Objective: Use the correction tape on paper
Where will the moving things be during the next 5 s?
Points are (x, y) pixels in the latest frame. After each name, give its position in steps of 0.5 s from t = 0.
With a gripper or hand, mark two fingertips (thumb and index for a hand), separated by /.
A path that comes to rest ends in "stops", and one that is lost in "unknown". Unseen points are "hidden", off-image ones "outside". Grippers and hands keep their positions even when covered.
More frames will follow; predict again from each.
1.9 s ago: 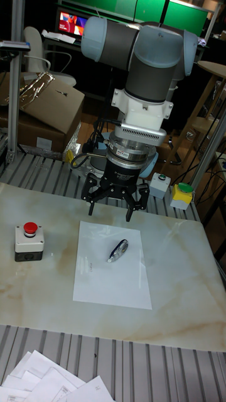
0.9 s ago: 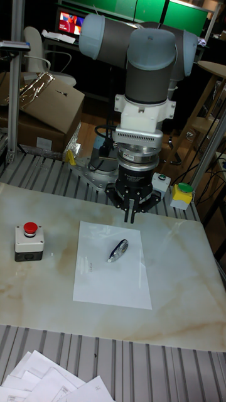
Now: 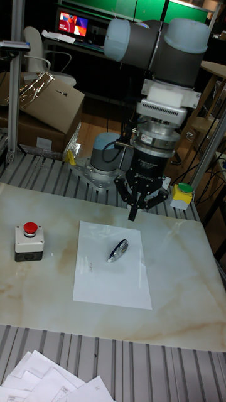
black two-finger gripper: (130, 220)/(133, 220) (138, 217)/(141, 218) (140, 214)/(143, 215) (136, 209)/(139, 210) (133, 205)/(136, 206) (135, 207)/(138, 208) (133, 213)/(142, 216) (129, 220)/(144, 223) (129, 225)/(134, 226) (128, 226)/(134, 228) (126, 228)/(137, 231)

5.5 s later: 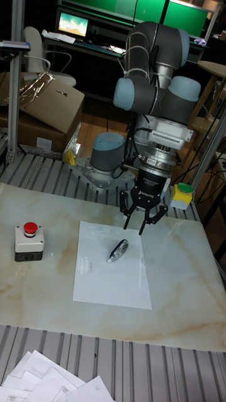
blue and clear correction tape: (119, 250) (119, 250) (119, 250) (119, 250) (119, 250) (119, 250) (119, 250) hidden hidden hidden (97, 233)
black pen: hidden hidden hidden hidden hidden hidden (148, 231) (152, 217) (157, 203) (129, 212) (107, 219)
black smartphone: hidden hidden hidden hidden hidden hidden hidden hidden (215, 285) (173, 295) (140, 303)
black two-finger gripper: (125, 229)/(140, 235) (121, 231)/(137, 237) (119, 233)/(134, 240) (116, 237)/(131, 244) (115, 239)/(130, 246) (116, 242)/(130, 249) (116, 244)/(130, 251) (115, 244)/(129, 251) (115, 244)/(128, 250) (114, 243)/(128, 249) (114, 241)/(127, 247)
hand on the left: outside outside outside outside outside outside (136, 249)/(115, 237) (141, 232)/(125, 224) (147, 215)/(136, 212) (122, 226)/(112, 224) (102, 234)/(93, 233)
hand on the right: outside outside outside outside outside outside outside outside (222, 290)/(202, 274) (178, 301)/(155, 289) (143, 309)/(117, 300)

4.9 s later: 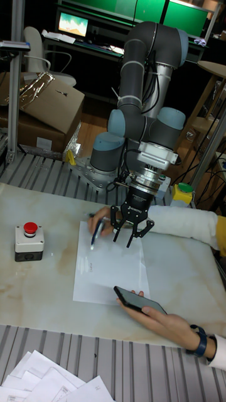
blue and clear correction tape: (97, 233) (96, 241) (94, 250) (94, 252) (95, 251) (96, 250) (96, 248) (96, 248) (95, 248) (94, 248) (95, 246)
black pen: (107, 219) (104, 225) (100, 231) (100, 233) (100, 233) (101, 233) (102, 231) (101, 231) (99, 231) stops
black two-finger gripper: (114, 241)/(127, 247) (115, 238)/(128, 244) (116, 235)/(128, 240) (116, 229)/(128, 233) (116, 220)/(128, 224) (116, 211)/(127, 215) (115, 209)/(127, 213) stops
hand on the left: (102, 234)/(93, 233) (101, 241)/(91, 242) (99, 250)/(89, 253) (98, 252)/(89, 255) (99, 252)/(90, 256) (99, 253)/(91, 256) (99, 251)/(91, 255) (99, 250)/(90, 254) (98, 249)/(89, 254) stops
hand on the right: (143, 309)/(117, 300) (142, 310)/(116, 301) (140, 311)/(115, 303) (141, 311)/(115, 303) (141, 311)/(115, 303) (142, 311)/(116, 303) (142, 311)/(115, 305) stops

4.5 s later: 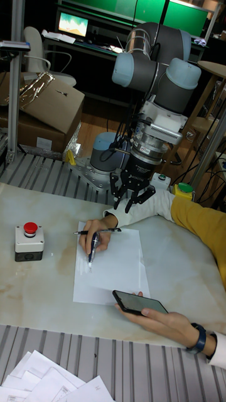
blue and clear correction tape: (94, 248) (95, 246) (95, 247) (95, 249) (95, 249) (94, 246) (94, 247) (95, 248) (95, 247) (95, 245) (95, 243)
black pen: (97, 231) (98, 230) (99, 231) (99, 233) (98, 232) (97, 230) (97, 230) (97, 231) (97, 230) (97, 228) (97, 226)
hand on the left: (97, 249)/(88, 254) (98, 248)/(89, 252) (98, 249)/(90, 253) (99, 251)/(90, 255) (99, 250)/(90, 254) (98, 247)/(89, 252) (98, 247)/(89, 252) (98, 248)/(90, 253) (99, 247)/(90, 253) (99, 245)/(90, 252) (99, 243)/(90, 250)

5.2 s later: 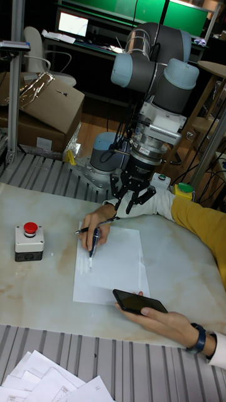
blue and clear correction tape: (95, 243) (95, 248) (95, 248) (94, 248) (94, 248) (95, 248) (94, 247) (94, 246) (94, 245) (95, 244) (95, 242)
black pen: (97, 225) (99, 231) (98, 232) (98, 232) (98, 232) (99, 231) (98, 230) (97, 229) (97, 228) stops
hand on the left: (99, 243)/(90, 250) (99, 248)/(90, 254) (99, 248)/(89, 254) (98, 249)/(89, 254) (98, 249)/(88, 255) (99, 248)/(89, 255) (99, 246)/(89, 254) (98, 245)/(88, 253) (98, 244)/(88, 252) (99, 244)/(88, 252) (99, 243)/(88, 250)

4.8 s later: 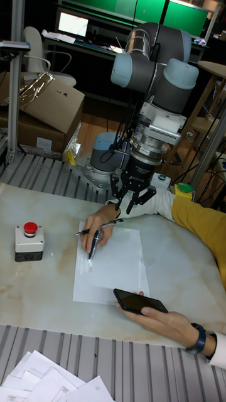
blue and clear correction tape: (96, 244) (93, 240) (91, 236) (96, 240) (105, 242) (114, 228) (121, 217) (119, 216) (118, 216) (118, 218) (119, 221)
black pen: (100, 227) (95, 225) (91, 222) (95, 225) (100, 226) (104, 215) (106, 206) (100, 207) (95, 208) hidden hidden
black two-finger gripper: (117, 211)/(128, 214) (117, 211)/(128, 214) (117, 211)/(128, 214) (116, 211)/(128, 214) (116, 210)/(127, 214) (115, 210)/(126, 214) (115, 210)/(126, 213) (115, 211)/(124, 213) (115, 211)/(123, 213) (116, 213)/(124, 215) (117, 215)/(125, 217)
hand on the left: (100, 244)/(89, 253) (98, 241)/(88, 246) (95, 238)/(86, 239) (102, 242)/(93, 244) (109, 242)/(102, 247) (113, 226)/(110, 230) (115, 214)/(114, 217) (108, 218)/(99, 217) (100, 221)/(84, 217) outside outside

